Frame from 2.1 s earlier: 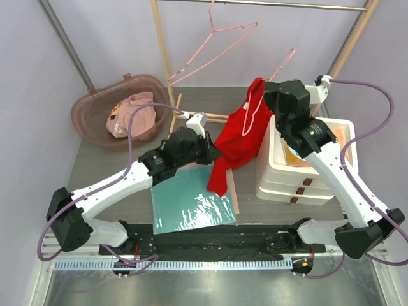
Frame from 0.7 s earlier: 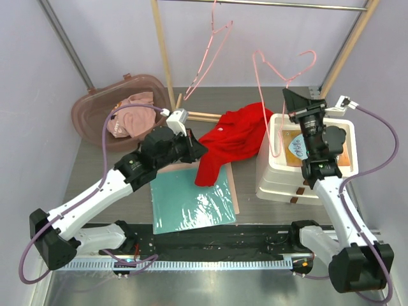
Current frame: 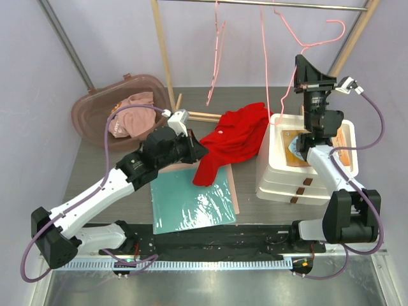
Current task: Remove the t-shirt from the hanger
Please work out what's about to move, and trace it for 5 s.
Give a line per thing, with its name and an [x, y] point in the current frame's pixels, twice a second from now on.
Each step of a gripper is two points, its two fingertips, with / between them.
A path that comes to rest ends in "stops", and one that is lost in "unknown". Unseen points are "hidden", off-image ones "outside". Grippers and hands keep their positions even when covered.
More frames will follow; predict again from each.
red t-shirt: [233, 138] [235, 139] [235, 139] [235, 139] [235, 139] [235, 139] [236, 140] [224, 136] [219, 132] [211, 138] [193, 150]
pink wire hanger: [287, 55] [290, 45] [292, 45] [293, 43] [301, 45] [316, 56] [307, 55] [311, 50] [313, 59] [311, 59] [315, 60]
robot's left gripper: [208, 150]/[208, 150] [210, 152]/[210, 152] [210, 152]/[210, 152] [211, 153]/[211, 153] [211, 153]/[211, 153] [211, 154]/[211, 154] [212, 154]/[212, 154] [195, 138]/[195, 138] [188, 120]/[188, 120] [179, 122]/[179, 122] [165, 149]/[168, 149]
robot's right gripper: [300, 56]/[300, 56] [303, 44]/[302, 45] [302, 46]/[302, 46] [305, 44]/[305, 44] [302, 39]/[302, 39] [299, 40]/[303, 59] [285, 64]/[310, 77] [227, 121]/[254, 112] [206, 157]/[225, 140] [196, 140]/[216, 128] [202, 116]/[203, 116]

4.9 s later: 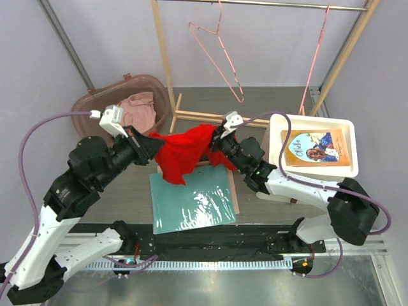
red t-shirt: [191, 151] [197, 147] [201, 144] [203, 143] [181, 138] [153, 106] [125, 77] [128, 114] [126, 123] stops
pink wire hanger: [316, 61] [314, 57] [314, 55] [311, 52] [313, 58] [311, 55] [314, 59] [306, 57] [311, 58] [305, 53] [312, 58]
robot's left gripper: [165, 139]/[165, 139] [173, 151]/[192, 156] [177, 137]/[193, 157] [204, 143]/[208, 150] [179, 130]/[179, 130] [148, 98]/[148, 98] [113, 56]/[113, 55] [122, 98]/[122, 97] [120, 123]/[114, 111] [126, 125]/[117, 106] [143, 129]/[140, 106]
robot's right gripper: [203, 127]/[203, 126] [198, 93]/[199, 93] [189, 116]/[189, 115] [187, 117]/[187, 116] [210, 124]/[227, 114] [230, 145]/[248, 136] [238, 151]/[255, 140] [240, 154]/[257, 143] [243, 156]/[260, 145] [240, 157]/[257, 146] [236, 155]/[254, 146]

